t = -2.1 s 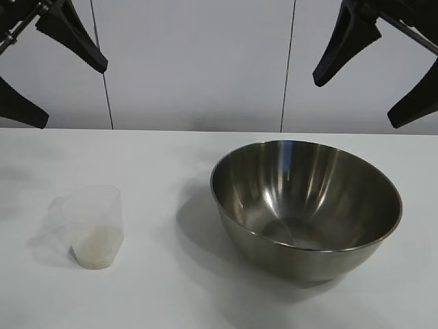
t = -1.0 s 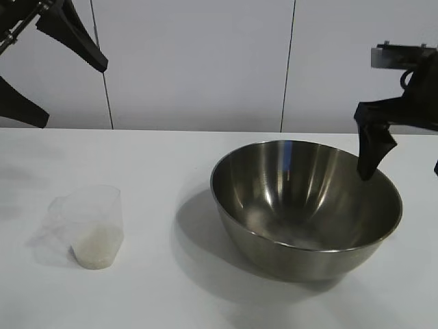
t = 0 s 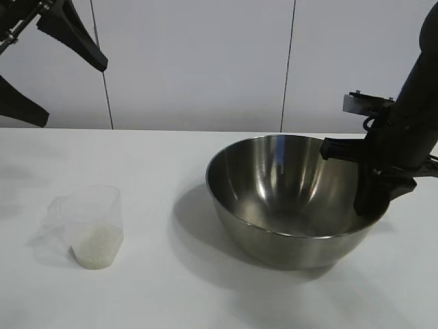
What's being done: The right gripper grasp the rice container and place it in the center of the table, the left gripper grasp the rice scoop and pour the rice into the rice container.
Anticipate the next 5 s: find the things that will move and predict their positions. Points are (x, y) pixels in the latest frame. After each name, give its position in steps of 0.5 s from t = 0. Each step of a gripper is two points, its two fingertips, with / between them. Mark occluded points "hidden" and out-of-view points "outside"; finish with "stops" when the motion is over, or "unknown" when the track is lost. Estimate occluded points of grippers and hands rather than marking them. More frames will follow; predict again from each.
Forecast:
stainless steel bowl: (300, 201) (271, 202) (266, 203) (265, 203) (267, 203) (269, 200) (252, 192) (239, 202) (234, 212) (230, 218) (230, 218)
robot's right gripper: (360, 217)/(361, 217) (347, 196)/(347, 196) (342, 195)/(343, 195) (336, 201)/(344, 203) (327, 209)/(353, 217) (337, 219)/(339, 220) (313, 214)/(314, 214) (294, 225)/(295, 226) (287, 222)/(302, 227) (275, 144)/(316, 153) (384, 80)/(427, 80)

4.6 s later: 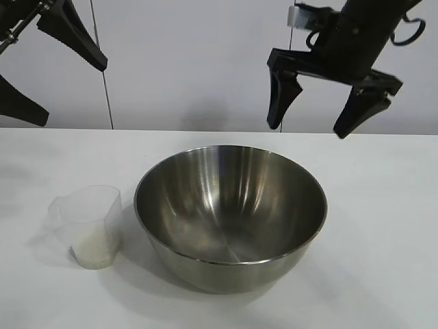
robot's left gripper: (54, 115)/(91, 84) (54, 115)/(91, 84) (54, 115)/(91, 84) (54, 115)/(91, 84) (54, 115)/(91, 84) (54, 115)/(91, 84) (54, 115)/(91, 84) (54, 115)/(91, 84) (50, 111)/(85, 93) (33, 4)/(77, 26) (26, 6)/(72, 13)
robot's right gripper: (283, 134)/(324, 141) (407, 81)/outside outside outside stops

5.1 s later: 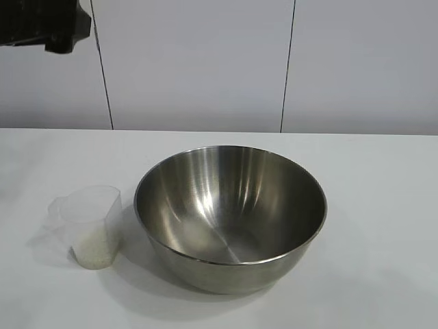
robot's left gripper: (30, 13)/(76, 22) (23, 60)/(67, 81) outside/(19, 127) outside/(34, 206) outside/(38, 254) (18, 247)/(54, 265) (27, 249)/(63, 264) (29, 231)/(67, 243) (35, 220)/(74, 231) (28, 217)/(66, 226) (43, 216)/(77, 227)

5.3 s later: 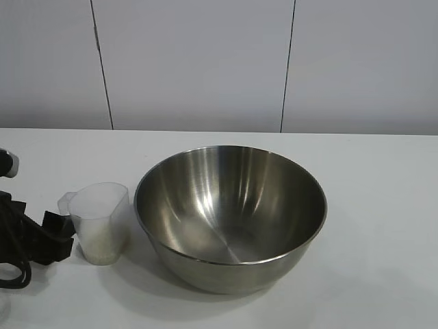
clear plastic measuring cup: (97, 222) (103, 221) (88, 216) (90, 195) (104, 125) (160, 113) (218, 132) (222, 138) (241, 119) (254, 109) (269, 87)
robot's left gripper: (45, 217)/(77, 227) (51, 207)/(83, 216) (66, 209)/(71, 210) (76, 185)/(76, 186) (85, 101)/(86, 101) (152, 59)/(153, 59) (234, 86)/(234, 86) (264, 107)/(264, 107) (286, 91)/(286, 92) (298, 72)/(297, 72) (286, 39)/(286, 40)

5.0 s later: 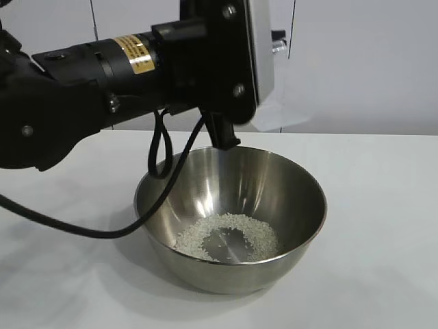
clear plastic measuring cup: (270, 86) (188, 40) (133, 59) (78, 144) (93, 200) (80, 194) (79, 200) (81, 220) (89, 222) (94, 222) (94, 222)
robot's left gripper: (279, 30)/(279, 30) outside (91, 47)/(92, 47) (59, 130)/(60, 130) (77, 186)/(77, 186) (65, 178)/(66, 178) (68, 202)/(69, 203) (68, 217)/(70, 218) (41, 234)/(75, 249) (17, 226)/(57, 243) (15, 174)/(56, 190)

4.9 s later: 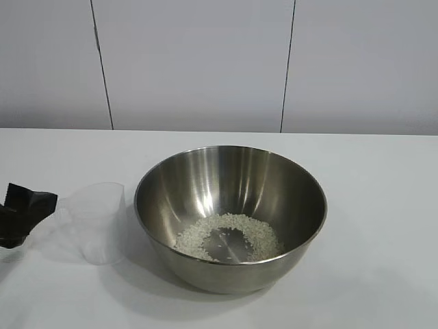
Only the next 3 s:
robot's left gripper: (7, 189)/(50, 203) outside/(2, 84) outside stops

